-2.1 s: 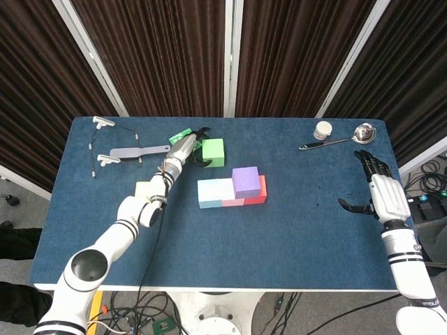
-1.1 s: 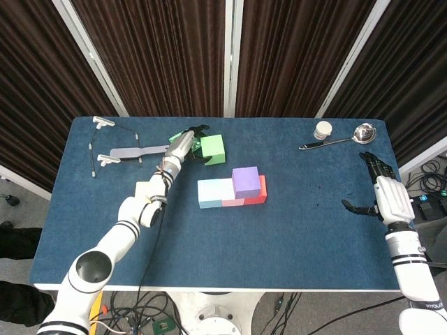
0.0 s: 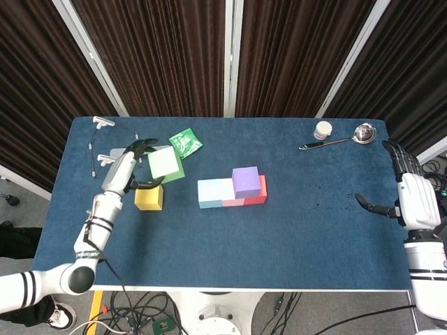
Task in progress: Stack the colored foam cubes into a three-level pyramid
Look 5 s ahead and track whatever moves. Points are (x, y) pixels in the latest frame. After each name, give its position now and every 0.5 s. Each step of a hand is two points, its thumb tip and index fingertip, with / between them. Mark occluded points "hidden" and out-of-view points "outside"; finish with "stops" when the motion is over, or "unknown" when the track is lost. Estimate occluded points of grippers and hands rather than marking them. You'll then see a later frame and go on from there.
green foam cube: (166, 165) (170, 184) (184, 187) (196, 187) (203, 187) (207, 187) stops
left robot hand: (163, 177)/(158, 140) (168, 196)/(163, 160) (182, 198)/(177, 163) (194, 197)/(190, 162) (201, 196)/(198, 162) (205, 196)/(203, 162) (207, 195)/(205, 162) (206, 195)/(205, 162) (190, 193)/(188, 156) (132, 196)/(119, 153) (77, 210)/(50, 169)
right robot hand: (355, 194)/(383, 142) (358, 193)/(387, 140) (355, 192)/(385, 138) (355, 194)/(385, 141) (355, 196)/(384, 143) (356, 198)/(385, 146) (358, 200)/(387, 149) (356, 200)/(384, 149) (334, 196)/(353, 143) (282, 192)/(280, 138) (232, 196)/(215, 148)

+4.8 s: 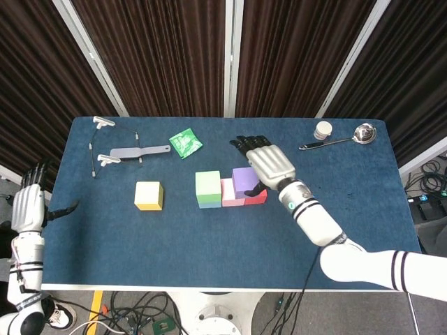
green foam cube: (208, 187) (208, 187) (208, 186) (209, 183) (216, 182) (220, 183) stops
left robot hand: (78, 202)/(49, 161) (77, 223)/(51, 181) (81, 226)/(59, 184) (83, 226)/(62, 184) (86, 224)/(67, 182) (90, 223)/(70, 181) stops
right robot hand: (245, 193)/(230, 142) (212, 200)/(193, 156) (207, 197)/(191, 154) (208, 193)/(190, 151) (215, 191)/(197, 150) (219, 192)/(201, 151) (220, 193)/(202, 153) (219, 194)/(201, 154) (219, 194)/(201, 155) (220, 195)/(202, 156) (218, 198)/(199, 159)

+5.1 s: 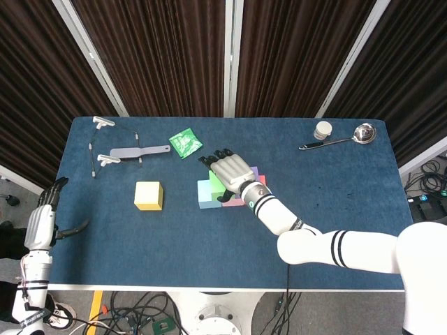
yellow foam cube: (149, 196) (149, 196) (149, 196) (149, 196) (149, 196) (149, 191) (152, 165) (212, 157) (223, 160) (220, 170) (220, 173)
left robot hand: (89, 221)/(68, 179) (85, 223)/(63, 182) (84, 227)/(64, 185) (136, 214)/(128, 172) (148, 209)/(140, 171) (151, 202)/(145, 167) (154, 179)/(143, 138) (214, 171)/(210, 127) (226, 173)/(219, 132) (223, 184)/(215, 143) (223, 186)/(216, 145)
right robot hand: (218, 198)/(198, 159) (186, 197)/(168, 155) (165, 202)/(141, 161) (198, 184)/(182, 137) (233, 176)/(223, 125) (248, 174)/(242, 122) (273, 161)/(279, 106) (309, 161)/(323, 103) (322, 165)/(339, 110) (314, 170)/(325, 117) (314, 170)/(325, 119)

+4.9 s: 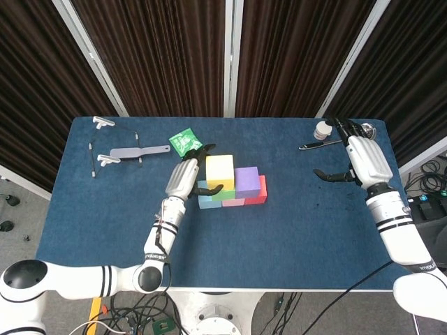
yellow foam cube: (220, 172) (219, 174) (219, 174) (219, 174) (219, 174) (218, 172) (223, 171) (231, 172) stops
left robot hand: (223, 186)/(215, 145) (223, 188)/(217, 144) (167, 191)/(156, 144) (113, 191)/(94, 145) (96, 200)/(72, 158) (98, 204)/(72, 163) (102, 205)/(78, 164) (106, 206)/(82, 165) (108, 207)/(85, 166) stops
right robot hand: (314, 170)/(325, 119) (314, 170)/(325, 119) (284, 181)/(282, 126) (250, 187)/(236, 133) (221, 186)/(203, 137) (216, 183)/(199, 136) (221, 181)/(206, 134) (228, 182)/(214, 134) (232, 183)/(218, 135) stops

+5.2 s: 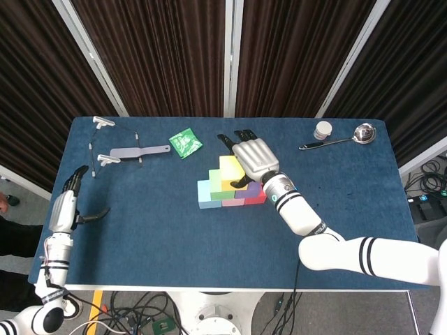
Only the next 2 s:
left robot hand: (110, 208)/(89, 166) (110, 208)/(89, 166) (110, 208)/(89, 166) (109, 207)/(87, 166) (102, 207)/(80, 163)
right robot hand: (230, 184)/(217, 135) (232, 184)/(219, 135) (233, 184)/(219, 138) (241, 185)/(229, 136) (275, 187)/(270, 127)

